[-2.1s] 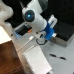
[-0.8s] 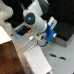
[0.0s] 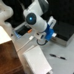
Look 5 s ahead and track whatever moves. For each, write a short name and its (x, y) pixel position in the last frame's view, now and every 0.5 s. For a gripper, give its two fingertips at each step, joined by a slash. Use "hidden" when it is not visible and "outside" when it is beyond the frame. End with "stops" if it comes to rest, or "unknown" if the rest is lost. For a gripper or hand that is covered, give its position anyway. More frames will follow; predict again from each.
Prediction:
gripper: (49, 35)/(51, 31) (49, 36)/(54, 28) (50, 38)/(55, 30) (51, 39)/(56, 30) (52, 41)/(56, 32) (52, 41)/(55, 32) (52, 40)/(55, 32) (52, 38)/(54, 33) (53, 35)/(54, 34) (53, 35)/(54, 34) (54, 33)/(54, 32)

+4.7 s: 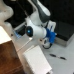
black jewelry box lid with gray lining: (61, 28) (61, 27) (61, 26) (62, 24) (63, 22) (64, 20) (65, 18) (66, 17) (67, 16) stops
gripper: (53, 35)/(54, 34) (54, 32)/(54, 31) (54, 29)/(54, 28) (54, 24)/(54, 24) (55, 21)/(55, 20) (58, 16)/(58, 15) (60, 13)/(60, 13) (63, 10)/(63, 10) (65, 9)/(65, 8) (66, 9)/(66, 7) (65, 13)/(67, 5)

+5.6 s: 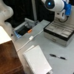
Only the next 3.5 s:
gripper: (66, 12)/(69, 3) (68, 12)/(70, 2) (67, 11)/(70, 1) (60, 14)/(64, 4) (52, 17)/(58, 8) (47, 22)/(53, 14) (44, 24)/(50, 18) (42, 26)/(49, 21)

